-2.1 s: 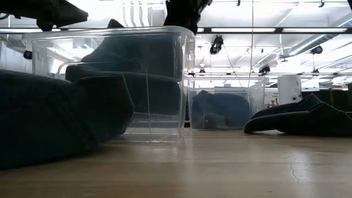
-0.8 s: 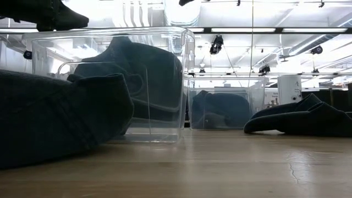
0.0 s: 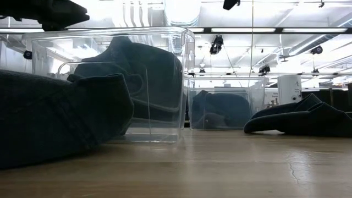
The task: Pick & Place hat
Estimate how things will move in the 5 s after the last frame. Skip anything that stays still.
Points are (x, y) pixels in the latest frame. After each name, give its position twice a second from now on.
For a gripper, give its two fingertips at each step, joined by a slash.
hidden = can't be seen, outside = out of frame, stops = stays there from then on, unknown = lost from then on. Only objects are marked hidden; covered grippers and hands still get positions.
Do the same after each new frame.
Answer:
dark denim cap: (305, 119) (305, 119) (305, 119) (305, 119) (305, 119) (305, 119) (305, 119) (305, 119) (305, 119) (302, 120) (307, 111)
robot's right gripper: outside/(220, 13) (260, 49)/(257, 49) (270, 84)/(267, 76) (263, 88)/(260, 79) (258, 84)/(255, 77) (261, 66)/(264, 65) (283, 80)/(286, 77) (285, 98)/(287, 94) (282, 107)/(285, 103) (287, 104)/(287, 104) (271, 81)/(271, 81)

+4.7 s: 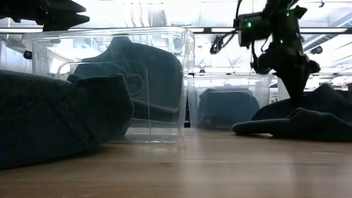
dark denim cap: (306, 117) (308, 107) (310, 105) (312, 123) (312, 123) (312, 123) (310, 102) (308, 82) (305, 62) (229, 27) (169, 13)
robot's left gripper: (87, 18)/(86, 9) (87, 17)/(86, 9) (87, 17)/(86, 9) (87, 17)/(86, 9) (87, 17)/(86, 9) (87, 18)/(86, 9) (88, 18)/(86, 10) (88, 17)/(86, 9) (88, 17)/(86, 8) outside outside
robot's right gripper: (291, 97)/(291, 97) (262, 69)/(263, 69) (313, 66)/(314, 67) (340, 89)/(347, 91) (289, 69)/(300, 78) (284, 86)/(295, 93) (297, 107)/(307, 113) (298, 102)/(298, 102) (269, 35)/(270, 35) outside outside

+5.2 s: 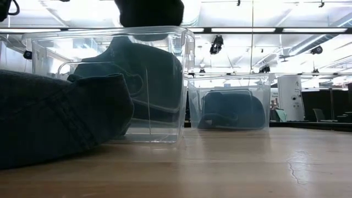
dark denim cap: (150, 12) (135, 9) (131, 13) (133, 17) (132, 21) (133, 25) (140, 25) (148, 25) (163, 26) (194, 29) (222, 40)
robot's right gripper: outside outside outside outside outside outside outside outside outside (200, 2)/(200, 2) outside

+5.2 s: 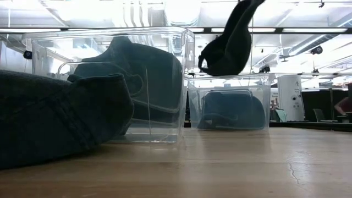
dark denim cap: (229, 46) (219, 73) (222, 83) (225, 83) (228, 86) stops
dark denim cap: (58, 117) (58, 117) (58, 117) (58, 117) (58, 117) (58, 117) (58, 117) (58, 117) (58, 117) (58, 117) (53, 110)
robot's right gripper: (243, 12)/(243, 12) (235, 44)/(235, 44) (243, 72)/(248, 73) (238, 50)/(252, 54) (232, 49)/(243, 51) (236, 69)/(239, 68) (225, 29)/(230, 33) outside outside/(192, 3) outside/(98, 83) outside/(56, 107)

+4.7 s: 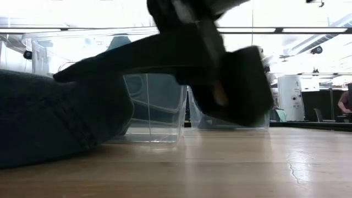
dark denim cap: (228, 87) (228, 87) (228, 87) (228, 87) (228, 87) (228, 87) (228, 87) (228, 88) (228, 93) (228, 97) (228, 101)
dark denim cap: (58, 117) (50, 105) (43, 94) (67, 84) (110, 80) hidden hidden (228, 15) (227, 41) (225, 66) (225, 82)
robot's right gripper: outside/(72, 79) outside/(19, 114) outside/(34, 159) (32, 87)/(34, 88) outside outside outside (236, 10)/(236, 10) (234, 45)/(234, 45) (229, 71)/(229, 71) (230, 68)/(230, 66)

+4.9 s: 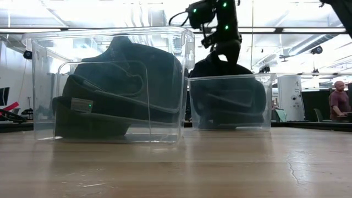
robot's left gripper: outside outside outside outside outside outside outside (64, 13)/(64, 13) (67, 30)/(67, 30) stops
robot's right gripper: (229, 71)/(229, 70) (231, 53)/(234, 51) (236, 20)/(236, 21) outside outside (284, 5)/(284, 5) (290, 27)/(290, 27) (288, 36)/(288, 36) (288, 45)/(288, 45) stops

